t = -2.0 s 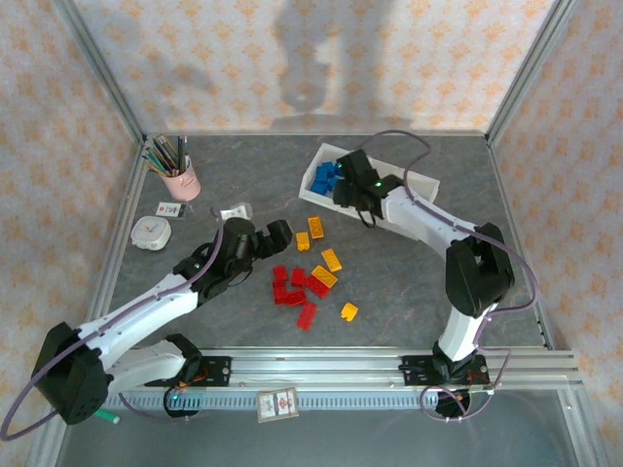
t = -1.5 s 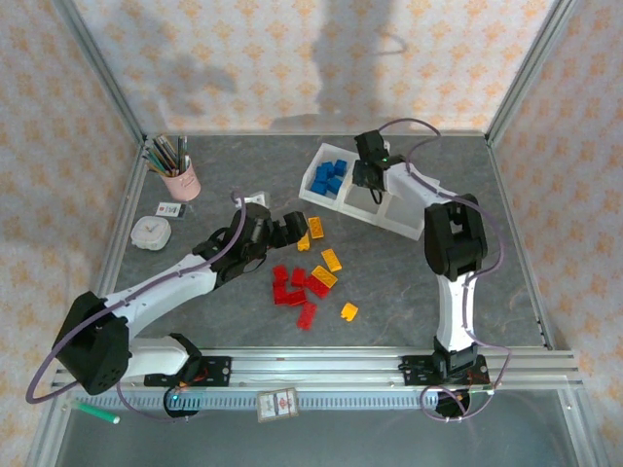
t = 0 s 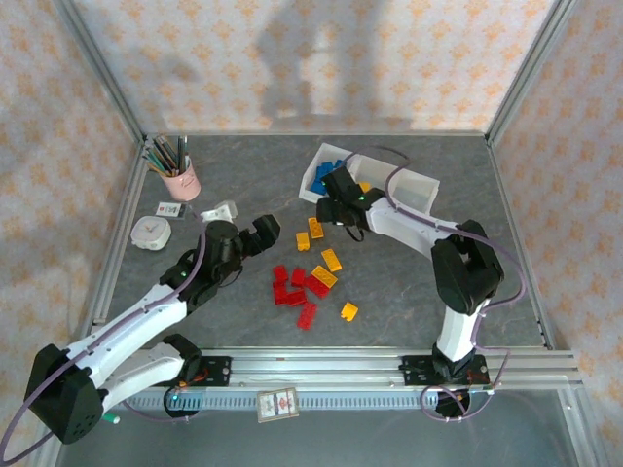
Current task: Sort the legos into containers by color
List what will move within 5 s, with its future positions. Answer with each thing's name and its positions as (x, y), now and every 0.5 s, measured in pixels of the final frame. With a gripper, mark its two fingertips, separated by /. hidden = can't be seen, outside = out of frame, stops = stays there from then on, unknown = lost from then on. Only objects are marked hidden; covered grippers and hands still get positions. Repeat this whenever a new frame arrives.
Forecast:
long yellow brick: (315, 228) (315, 228) (315, 228) (318, 228) (340, 210) (367, 187) hidden (381, 189) stops
robot's left gripper: (246, 232)/(273, 220) (240, 240)/(267, 226) (239, 242)/(266, 227) (239, 242)/(265, 228) (245, 243)/(272, 229) (275, 237)/(301, 226) (285, 233)/(312, 222) (281, 229)/(309, 219) (255, 241)/(282, 229) (233, 252)/(258, 236) (231, 253)/(256, 237)
robot's right gripper: (325, 211)/(344, 212) (308, 218)/(327, 218) (306, 222)/(322, 221) (312, 222)/(322, 221) (326, 206)/(335, 207) (363, 176)/(373, 178) (365, 170)/(379, 173) (354, 168)/(371, 171) (322, 216)/(342, 216) (291, 242)/(314, 240) (291, 238)/(306, 236)

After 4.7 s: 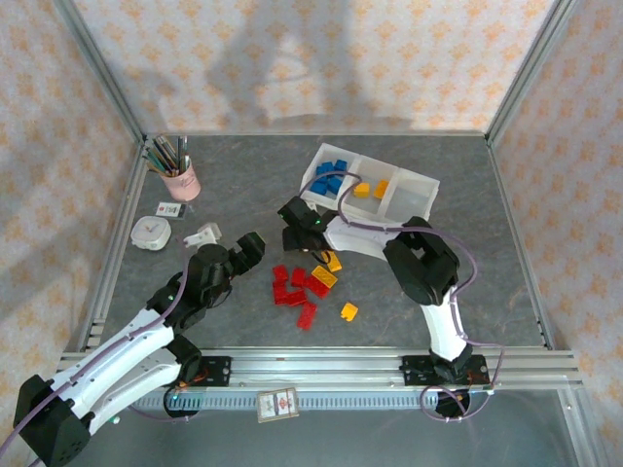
small yellow brick: (303, 241) (301, 242) (330, 211) (355, 188) (359, 196) (355, 199) hidden (355, 199) stops
robot's left gripper: (231, 253)/(257, 237) (230, 254)/(256, 238) (231, 249)/(258, 234) (246, 229)/(275, 217) (253, 222)/(283, 211) (250, 219)/(279, 207) (246, 228)/(275, 216) (243, 239)/(272, 228) (242, 241)/(271, 230) (243, 240)/(272, 228) (249, 245)/(276, 234)
robot's right gripper: (291, 241)/(311, 239) (295, 239)/(305, 237) (303, 214)/(313, 213) (359, 179)/(368, 182) (359, 177)/(373, 180) (356, 174)/(373, 178) (327, 227)/(348, 226) (320, 255)/(344, 253) (326, 260)/(343, 259) (331, 256)/(345, 256) (334, 252)/(344, 253)

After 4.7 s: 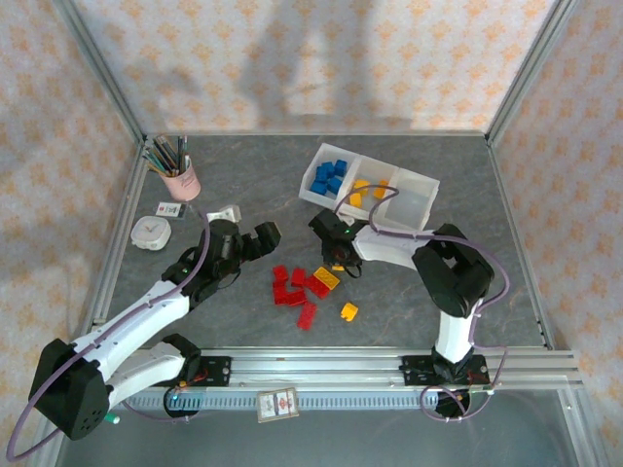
long yellow brick: (337, 260) (336, 244) hidden hidden hidden (373, 178) stops
robot's left gripper: (246, 240)/(274, 228) (251, 242)/(278, 232) (259, 233)/(286, 223) (264, 224)/(291, 215) (262, 220)/(289, 212) (251, 238)/(278, 230) (243, 255)/(269, 245) stops
robot's right gripper: (333, 255)/(344, 256) (334, 238)/(344, 239) (356, 177)/(366, 180) (362, 170)/(375, 173) (359, 170)/(374, 174) (330, 224)/(349, 223) (305, 273)/(327, 265) (310, 274)/(335, 267) (315, 267)/(339, 263) (332, 264)/(355, 263) (324, 269)/(346, 268)

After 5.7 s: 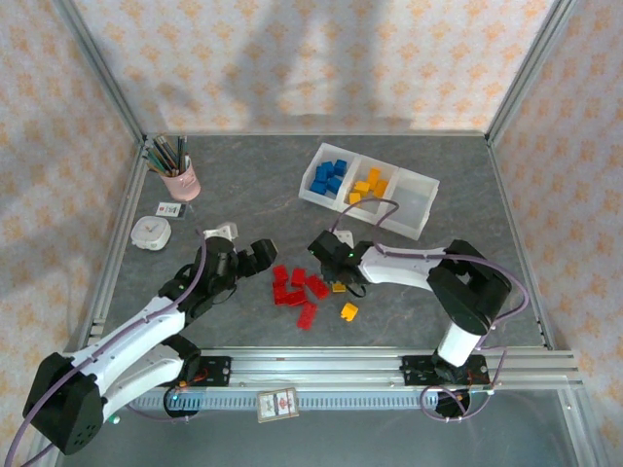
long yellow brick: (338, 281) (351, 225) (363, 195) hidden hidden (368, 201) (368, 201) (368, 201) hidden hidden (368, 201)
robot's left gripper: (244, 256)/(271, 245) (257, 247)/(284, 238) (271, 241)/(298, 232) (272, 236)/(299, 228) (271, 249)/(298, 245) (265, 263)/(291, 258) (264, 265)/(291, 259) (264, 265)/(291, 259) (264, 265)/(291, 259) (265, 247)/(293, 241) (267, 238)/(295, 230)
robot's right gripper: (332, 270)/(342, 269) (348, 207)/(358, 209) (365, 176)/(377, 179) (354, 172)/(373, 175) (340, 233)/(364, 233) (329, 289)/(358, 289) (339, 302)/(363, 306) (342, 302)/(356, 304) (343, 294)/(354, 296) (350, 208)/(361, 211) (359, 176)/(371, 178)

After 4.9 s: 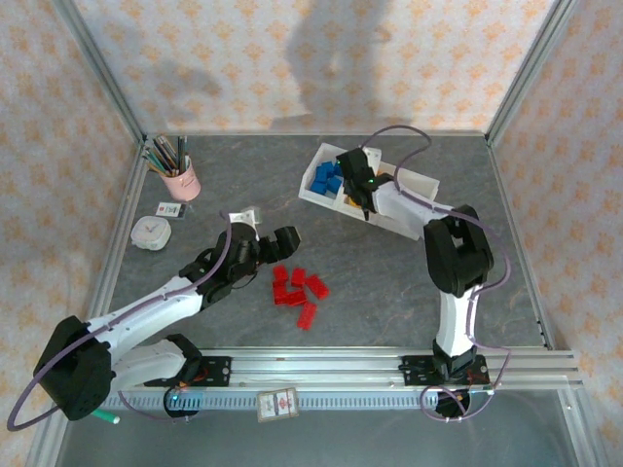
long red brick: (316, 286) (316, 286) (316, 286) (316, 286) hidden hidden hidden hidden hidden hidden (403, 203)
robot's left gripper: (267, 240)/(294, 232) (268, 237)/(295, 229) (260, 238)/(286, 230) (247, 251)/(273, 242) (243, 255)/(270, 245) (243, 255)/(270, 245) (244, 255)/(271, 244) (261, 246)/(287, 237) (290, 235)/(317, 228) (295, 230)/(322, 224) (293, 224)/(321, 220)
robot's right gripper: (358, 181)/(369, 183) (352, 171)/(372, 173) (330, 207)/(353, 206) (314, 266)/(338, 259) (310, 287)/(333, 279) (316, 286)/(332, 280) (322, 281)/(332, 278) (354, 235)/(364, 237) (396, 196)/(405, 200) (403, 192)/(414, 197) (393, 177)/(408, 184)

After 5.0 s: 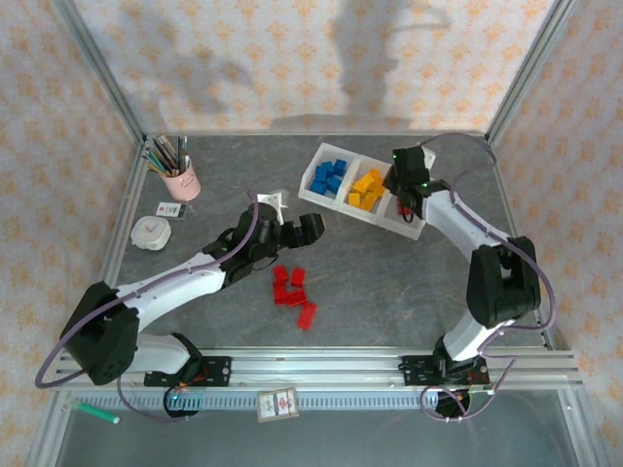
small red brick: (298, 277) (298, 277) (298, 277) (298, 277) hidden hidden hidden hidden hidden hidden (419, 199)
robot's left gripper: (294, 225)/(321, 220) (257, 239)/(286, 232) (233, 255)/(262, 245) (231, 257)/(259, 246) (231, 257)/(259, 246) (231, 257)/(259, 245) (245, 252)/(273, 242) (272, 233)/(299, 226) (284, 229)/(310, 222) (284, 228)/(310, 221) (264, 231)/(291, 223)
robot's right gripper: (394, 177)/(409, 184) (334, 222)/(354, 223) (301, 267)/(323, 263) (290, 271)/(312, 270) (301, 276)/(320, 274) (306, 277)/(316, 276) (325, 241)/(334, 242) (389, 201)/(399, 205) (410, 190)/(422, 196) (397, 181)/(414, 187) (347, 211)/(367, 214)

